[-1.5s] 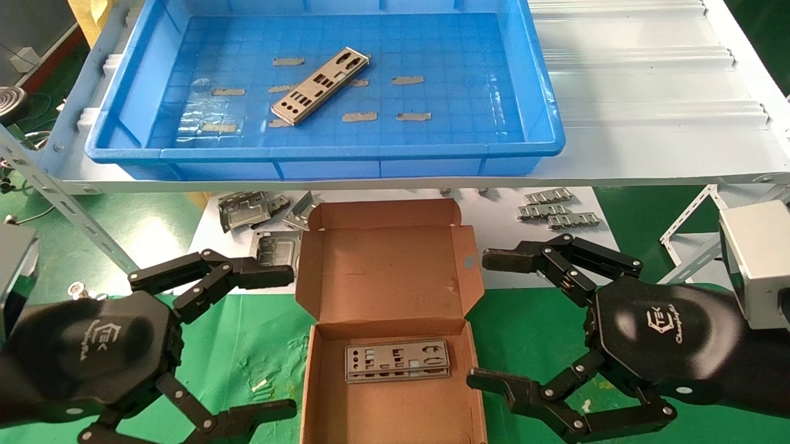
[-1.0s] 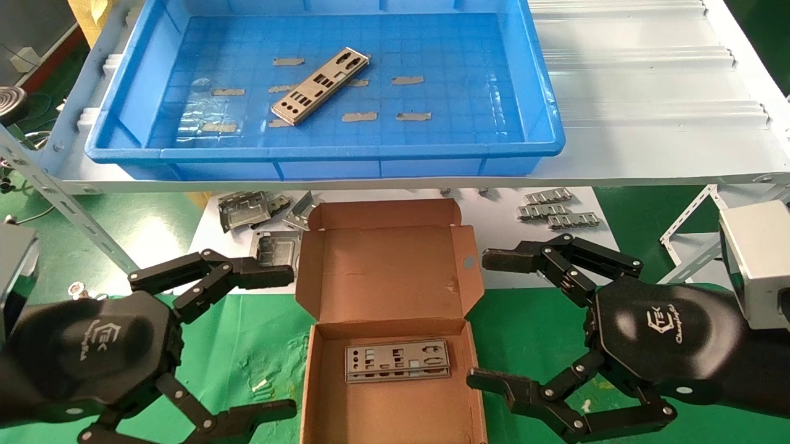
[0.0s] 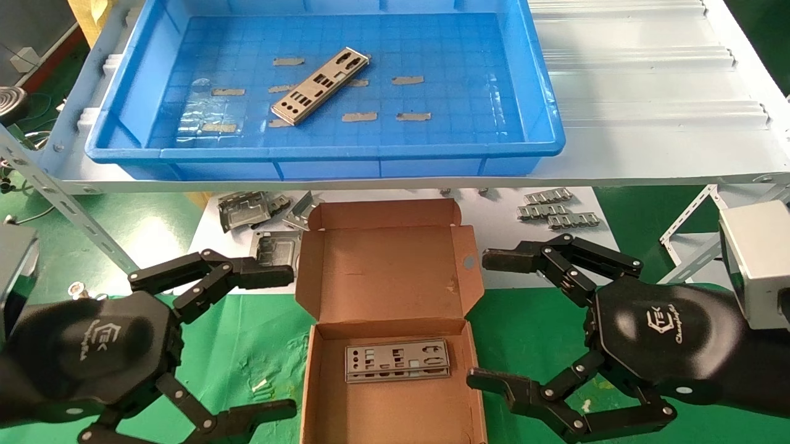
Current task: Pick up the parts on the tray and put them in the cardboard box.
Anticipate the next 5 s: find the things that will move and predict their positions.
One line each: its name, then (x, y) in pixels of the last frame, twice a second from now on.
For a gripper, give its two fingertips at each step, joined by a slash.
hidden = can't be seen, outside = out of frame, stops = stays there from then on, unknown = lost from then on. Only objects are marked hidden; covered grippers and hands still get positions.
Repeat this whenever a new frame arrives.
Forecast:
robot's left gripper: (277, 397)/(277, 289) (277, 397)/(277, 289) (277, 397)/(277, 289) (277, 397)/(277, 289) (277, 397)/(277, 289) (277, 397)/(277, 289) (277, 397)/(277, 289) (277, 397)/(277, 289) (277, 397)/(277, 289) (277, 396)/(277, 289) (306, 259)/(290, 180)
robot's right gripper: (516, 369)/(521, 274) (516, 369)/(521, 274) (516, 369)/(521, 274) (516, 369)/(521, 274) (516, 369)/(521, 274) (516, 369)/(521, 274) (514, 367)/(519, 276) (506, 352)/(510, 284) (499, 330)/(501, 300) (498, 317)/(498, 311) (498, 317)/(498, 312)

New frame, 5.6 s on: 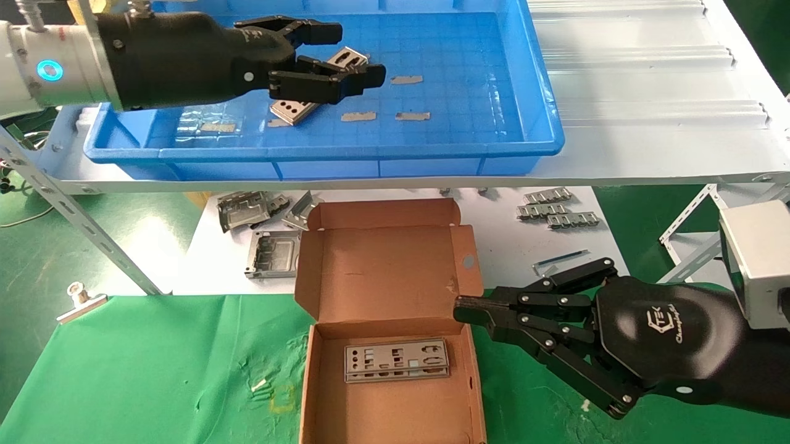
metal I/O shield plate: (320, 85) (320, 85) (320, 85) (320, 85) (320, 85) (324, 86) (315, 67) (324, 70) (349, 134) (359, 276) (387, 340)
robot's left gripper: (365, 78)/(332, 39) (358, 70)/(321, 40) (353, 73)/(314, 46) (361, 78)/(322, 54) (364, 81)/(330, 58) (358, 73)/(338, 59) (350, 52)/(335, 42) (365, 30)/(351, 19) (389, 115)/(382, 96) (392, 265)/(389, 242) (413, 340)/(411, 318)
robot's right gripper: (498, 317)/(498, 312) (498, 320)/(499, 308) (500, 337)/(503, 295) (510, 360)/(515, 279) (516, 369)/(520, 275) stops

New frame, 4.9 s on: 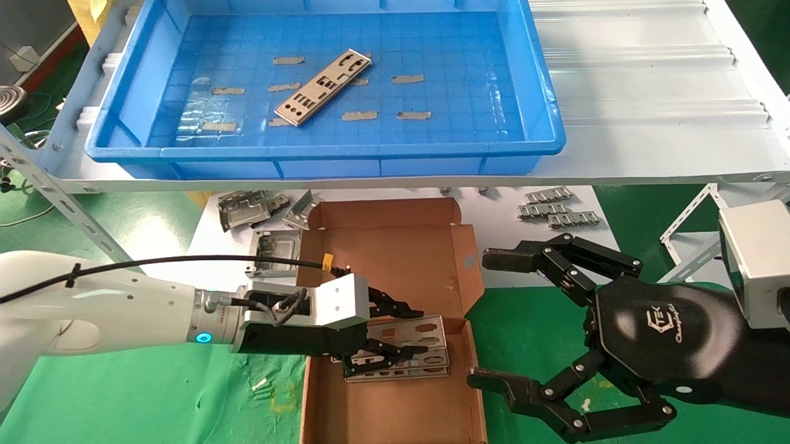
metal I/O shield plate: (386, 337) (388, 358) stops
robot's left gripper: (412, 332)/(410, 311) (417, 363)/(416, 342) (426, 372)/(424, 341) (436, 392)/(432, 335) (428, 389)/(423, 322) (399, 365)/(391, 296) (359, 351)/(350, 277) (316, 358)/(309, 273) (278, 396)/(278, 289) stops

